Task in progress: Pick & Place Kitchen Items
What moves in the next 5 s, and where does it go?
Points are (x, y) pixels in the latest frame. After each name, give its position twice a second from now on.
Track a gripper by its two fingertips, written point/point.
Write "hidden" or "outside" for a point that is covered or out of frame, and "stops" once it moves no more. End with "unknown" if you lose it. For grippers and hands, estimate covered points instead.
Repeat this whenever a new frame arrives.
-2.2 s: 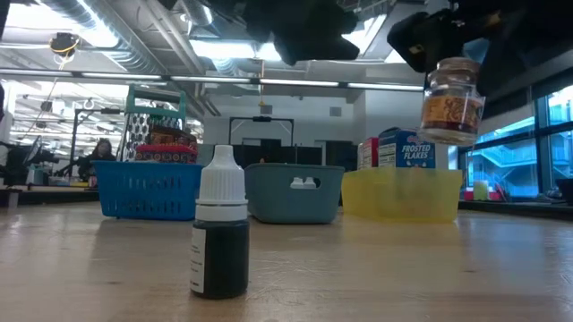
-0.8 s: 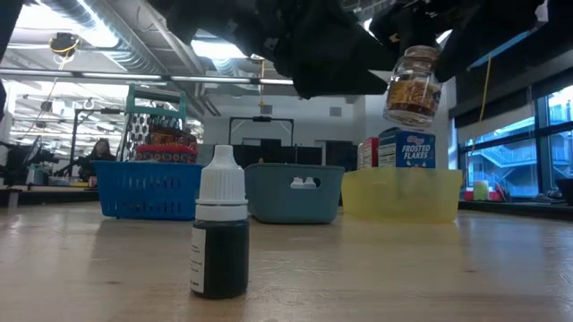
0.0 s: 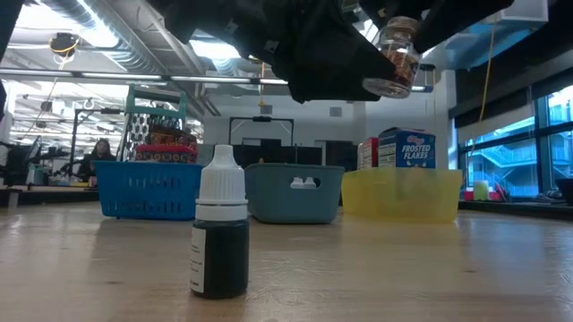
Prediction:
small glass spice jar: (394, 57) (386, 56) (384, 55) (387, 56) (390, 56) (390, 57) (375, 38) (331, 28) (275, 27) (235, 33) (217, 54)
robot's left gripper: (381, 94)/(392, 73) (386, 83)/(397, 63) (398, 103)/(407, 88) (402, 92)/(411, 75) (409, 78)/(418, 60) (410, 76)/(417, 60) (393, 84)/(399, 72) (339, 58)/(348, 48) (271, 45)/(290, 40) (239, 62)/(264, 55) (224, 75)/(248, 70)
robot's right gripper: (414, 50)/(382, 57) (403, 49)/(373, 56) (403, 47)/(371, 54) (408, 50)/(376, 57) (408, 49)/(376, 57) (408, 48)/(375, 56) (413, 50)/(384, 52) (479, 31)/(446, 29) (486, 51)/(456, 41) (512, 35)/(469, 32) (539, 15)/(483, 18)

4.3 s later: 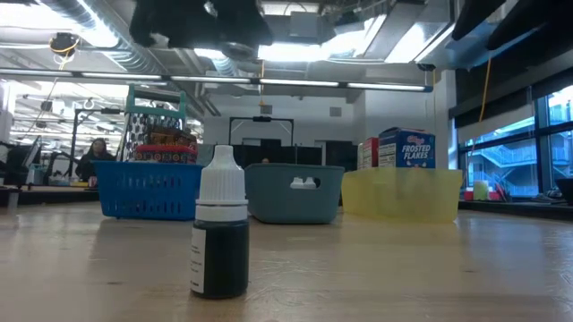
small glass spice jar: (242, 25) (224, 46) (207, 67) (189, 88) (184, 114) (183, 118) (181, 123) (181, 122) (182, 134) hidden hidden
robot's left gripper: (246, 46)/(270, 40) (238, 86)/(264, 81) (200, 67)/(220, 62) (198, 108)/(219, 101) (195, 134)/(217, 132) (180, 142)/(201, 138) (189, 141)/(210, 138) (191, 136)/(212, 133) (192, 147)/(214, 146) stops
robot's right gripper: (488, 47)/(455, 38) (538, 14)/(483, 18) (542, 15)/(485, 18) (518, 16)/(468, 20) (515, 0)/(463, 9) outside/(461, 3) outside/(463, 2) stops

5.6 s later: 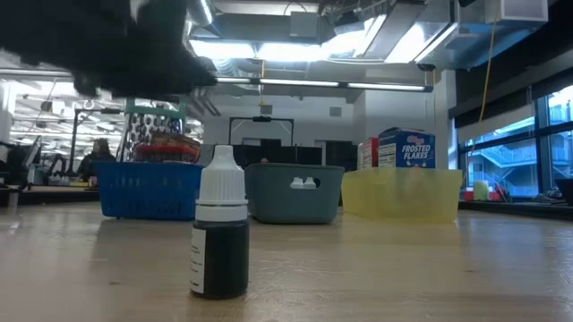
robot's left gripper: (191, 93)/(215, 87) (185, 21)/(204, 10) outside outside outside outside outside (237, 66)/outside (261, 93)/(194, 25) (268, 78)/outside (254, 121)/(204, 72)
robot's right gripper: outside/(463, 3) outside/(457, 3) outside outside outside outside outside outside outside outside outside

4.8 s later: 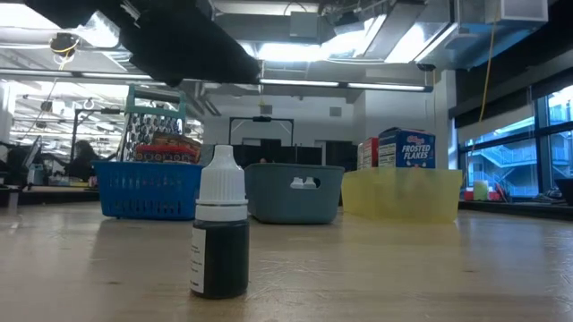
dark dropper bottle with white cap: (220, 225) (220, 225) (220, 225) (221, 225) (222, 225) (223, 225) (231, 223) (241, 212) (257, 122) (266, 84) (268, 115)
robot's left gripper: (252, 73)/outside (261, 149)/(213, 120) (264, 156)/(222, 135) (271, 186)/(232, 186) (271, 187)/(231, 189) (273, 196)/(243, 198) (266, 215)/(240, 223) (260, 224)/(247, 229) (280, 115)/(273, 108) (274, 67)/(274, 62) (283, 113)/(284, 111)

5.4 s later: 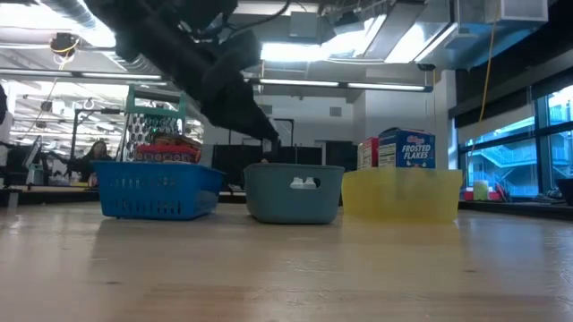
dark dropper bottle with white cap: (270, 139) (269, 152) (269, 165) (268, 178) (269, 173) (268, 174) (266, 176) (268, 173) (269, 174) (270, 183) hidden
robot's left gripper: (276, 137)/(278, 135) (273, 146)/(275, 145) (273, 169)/(275, 169) (271, 179)/(275, 179) (279, 174)/(282, 174) (277, 175)/(281, 175) (275, 179)/(278, 179) (278, 175)/(282, 175) (279, 173)/(283, 173) (280, 170)/(286, 170) (285, 108)/(289, 103)

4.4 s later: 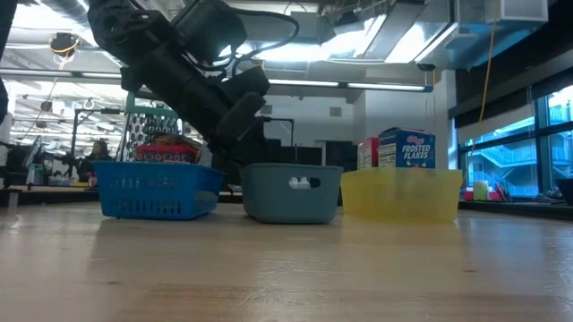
robot's left gripper: (279, 173)/(284, 172) (287, 124)/(293, 121) outside outside outside outside outside outside outside outside outside

